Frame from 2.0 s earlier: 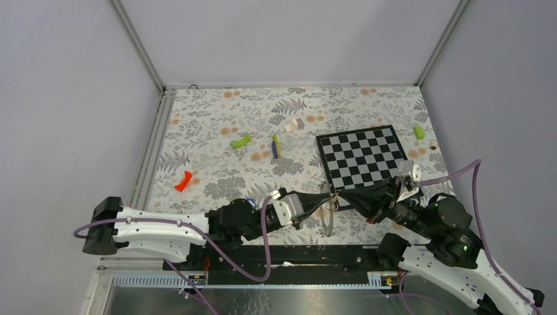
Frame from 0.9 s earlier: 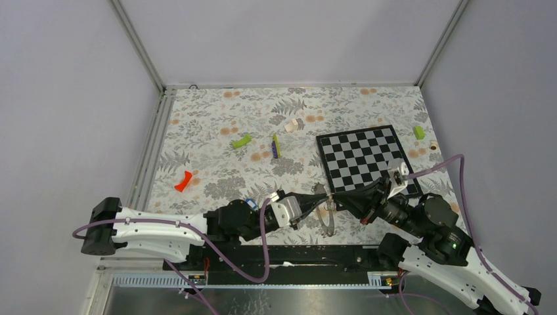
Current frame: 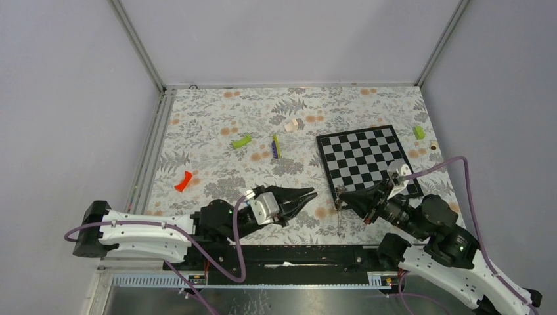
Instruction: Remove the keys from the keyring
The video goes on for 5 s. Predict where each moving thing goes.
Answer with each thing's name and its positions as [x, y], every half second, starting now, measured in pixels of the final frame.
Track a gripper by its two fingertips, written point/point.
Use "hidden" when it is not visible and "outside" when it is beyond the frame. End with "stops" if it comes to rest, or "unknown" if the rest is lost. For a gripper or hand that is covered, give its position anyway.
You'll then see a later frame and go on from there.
large metal keyring: [339, 212] [329, 215] [325, 212] [337, 217] [335, 218] [327, 215] [329, 215] [327, 214] [328, 215] [328, 211] [329, 206]
robot's left gripper: [315, 190]/[317, 194] [315, 192]/[317, 196] [324, 200]/[327, 207] [326, 198]/[332, 212] [330, 200]/[334, 211] [332, 204]/[333, 208] [333, 206]/[333, 206] [332, 204]/[332, 204] [332, 204]/[332, 204] [330, 206]/[330, 206] [327, 206]/[327, 206]

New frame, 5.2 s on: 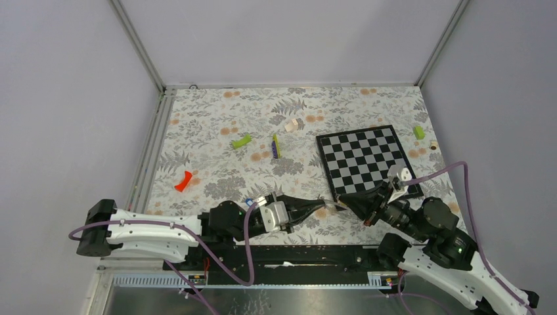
large metal keyring: [330, 204] [334, 201] [336, 202] [336, 208] [337, 214] [337, 215] [337, 215] [334, 215] [329, 214] [324, 213] [311, 209]
key with yellow tag: [339, 204] [339, 202] [339, 202] [340, 205] [341, 208] [341, 209] [342, 210] [342, 210] [341, 210] [340, 209] [332, 213]
robot's left gripper: [325, 202]/[325, 204] [327, 203]/[329, 209] [333, 203]/[337, 214] [332, 197]/[336, 209] [333, 199]/[336, 207] [334, 200]/[337, 207] [336, 204]/[336, 205] [336, 204]/[336, 204] [336, 205]/[336, 205] [333, 208]/[333, 208] [324, 209]/[324, 209]

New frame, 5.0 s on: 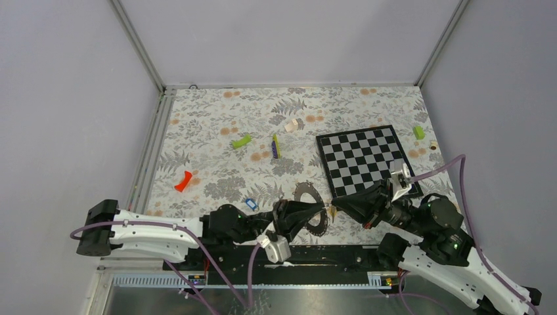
large metal keyring: [311, 209] [311, 212] [319, 218] [318, 219] [317, 219] [317, 218] [317, 217] [314, 213] [315, 212] [318, 207] [315, 199]
key with yellow tag: [332, 212] [330, 217] [324, 216] [326, 220] [327, 220] [326, 218] [324, 217] [322, 213] [320, 210] [318, 207] [319, 199]
robot's left gripper: [325, 208]/[325, 208] [325, 212]/[325, 212] [325, 214]/[325, 214] [322, 215]/[322, 215] [322, 215]/[322, 215] [321, 213]/[321, 213] [318, 210]/[318, 210] [314, 206]/[314, 206] [315, 204]/[315, 204] [320, 199]/[320, 199] [319, 190]/[319, 190]
robot's right gripper: [331, 198]/[331, 198] [327, 202]/[327, 202] [328, 203]/[328, 203] [328, 204]/[328, 204] [328, 204]/[328, 204] [328, 204]/[328, 204] [335, 204]/[335, 204] [340, 203]/[340, 203] [334, 199]/[335, 193] [333, 190]/[334, 185] [326, 192]/[328, 188]

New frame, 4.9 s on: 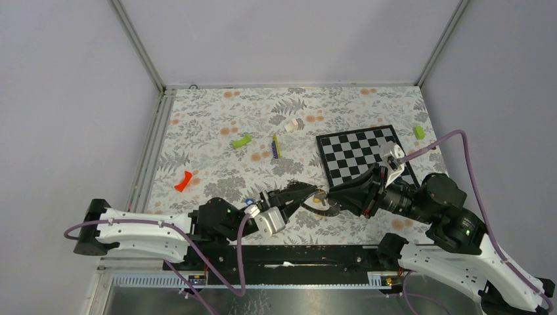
robot's left gripper: [319, 190]/[319, 190] [319, 190]/[319, 190] [320, 191]/[320, 191] [321, 191]/[321, 191] [321, 192]/[321, 192] [321, 192]/[321, 192] [321, 192]/[321, 192] [321, 192]/[321, 192] [321, 192]/[321, 192] [321, 192]/[321, 192] [323, 200]/[323, 200]

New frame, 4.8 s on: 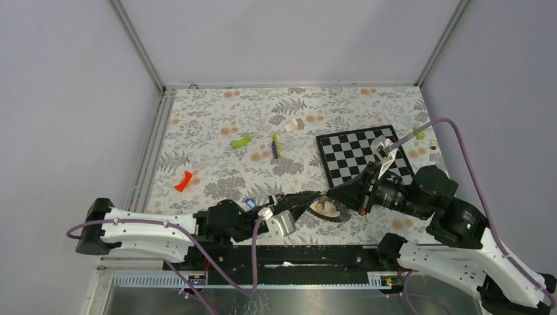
key with yellow tag: [322, 204] [322, 208] [328, 208] [335, 207] [332, 208] [331, 209] [331, 211] [331, 212] stops
robot's left gripper: [322, 196]/[322, 196] [322, 202]/[322, 202] [318, 204]/[318, 204] [315, 198]/[317, 206] [320, 201]/[322, 208] [327, 203]/[328, 209] [329, 202]/[331, 207] [331, 204]/[331, 204] stops

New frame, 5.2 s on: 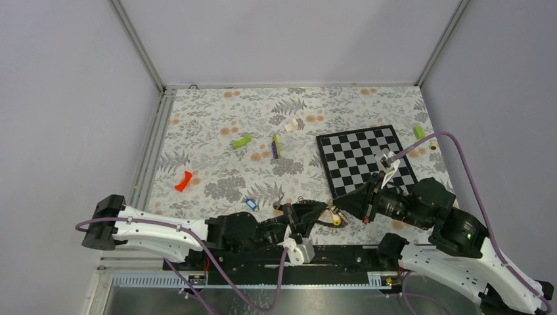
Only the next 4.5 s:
key with yellow tag: [336, 217] [333, 214] [330, 213] [329, 212] [329, 208] [329, 209] [329, 210] [329, 210] [327, 209] [325, 207]

